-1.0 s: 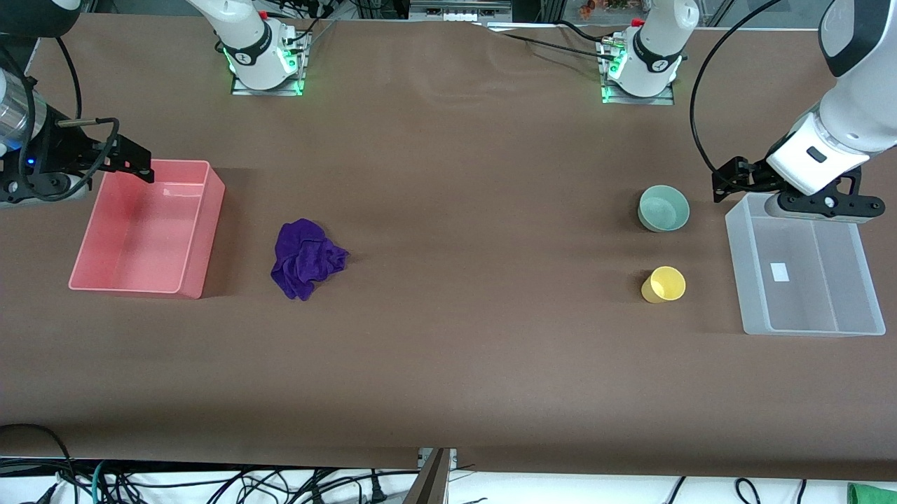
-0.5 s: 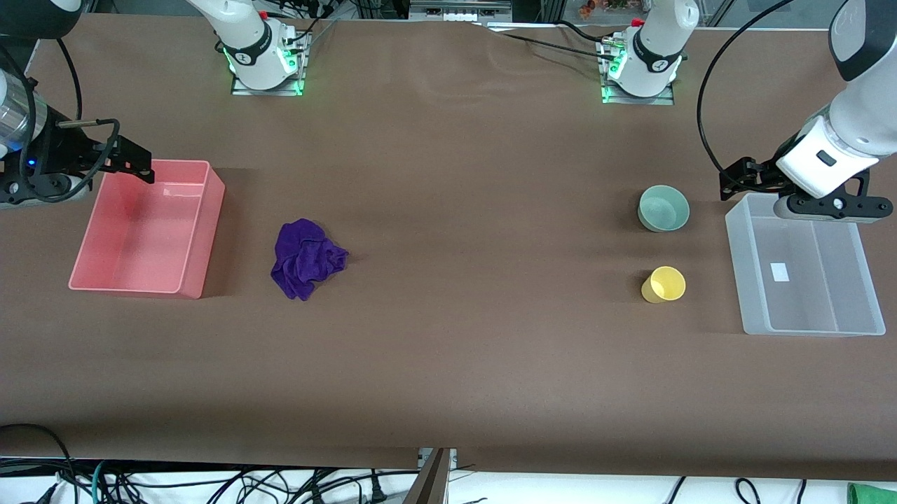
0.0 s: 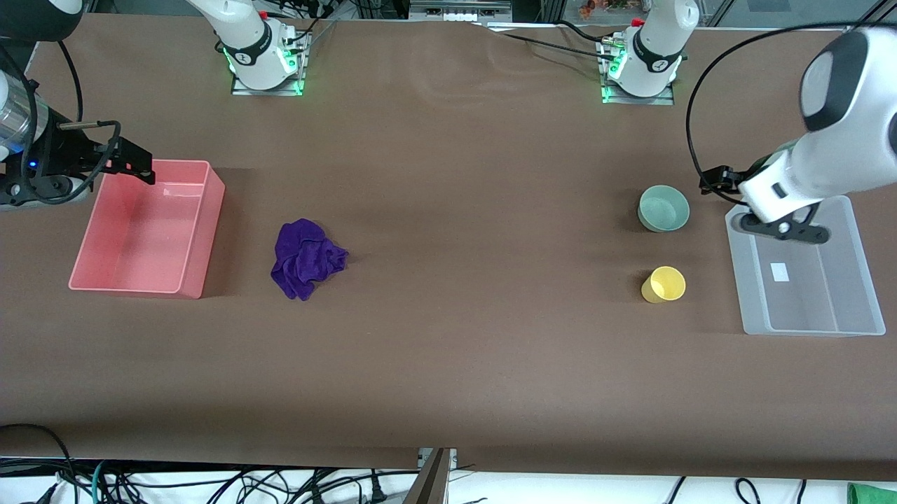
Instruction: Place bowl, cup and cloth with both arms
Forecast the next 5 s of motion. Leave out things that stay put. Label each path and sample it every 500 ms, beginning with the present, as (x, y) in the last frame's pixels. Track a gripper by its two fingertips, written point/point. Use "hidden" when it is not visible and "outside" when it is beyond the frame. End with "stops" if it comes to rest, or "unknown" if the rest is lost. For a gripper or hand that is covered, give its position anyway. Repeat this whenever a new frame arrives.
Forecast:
purple cloth: (307, 259) (307, 259) (307, 259) (307, 259) (308, 261) (259, 250) (153, 223) (119, 207) (145, 227) (156, 235) (156, 235)
pale green bowl: (663, 209) (663, 209) hidden hidden (666, 216) (714, 216) (777, 232) (784, 248) (782, 251) hidden hidden
robot's left gripper: (705, 189)/(753, 198) (677, 205)/(710, 232) (652, 205)/(675, 234) (654, 218)/(668, 247) (661, 236)/(662, 241) (715, 238)/(715, 239) (805, 253)/(805, 254) (795, 271)/(801, 279) (764, 272)/(795, 299) (675, 282)/(708, 293) (664, 283)/(675, 286)
robot's right gripper: (93, 186)/(150, 179) (95, 189)/(151, 182) (187, 240)/(233, 233) (262, 254)/(300, 252) (290, 260)/(311, 259) (265, 257)/(269, 257) (125, 222)/(129, 221) (98, 205)/(102, 204) (100, 215)/(124, 209) (104, 222)/(150, 204) (90, 193)/(143, 178)

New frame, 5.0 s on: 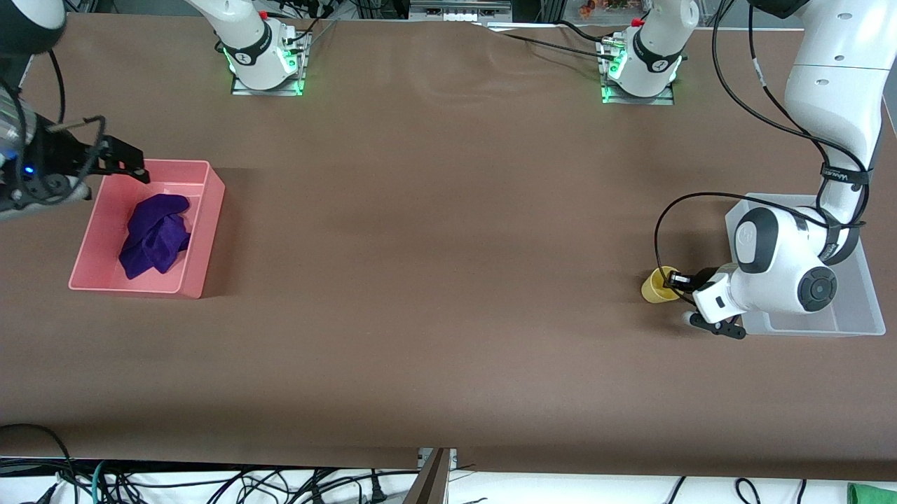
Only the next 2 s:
yellow cup: (662, 284) (690, 272) (781, 240) (793, 239) (785, 245)
robot's left gripper: (663, 282)/(676, 286) (702, 276)/(703, 277) (804, 243)/(805, 244) (809, 239)/(817, 243) (785, 237)/(821, 259)

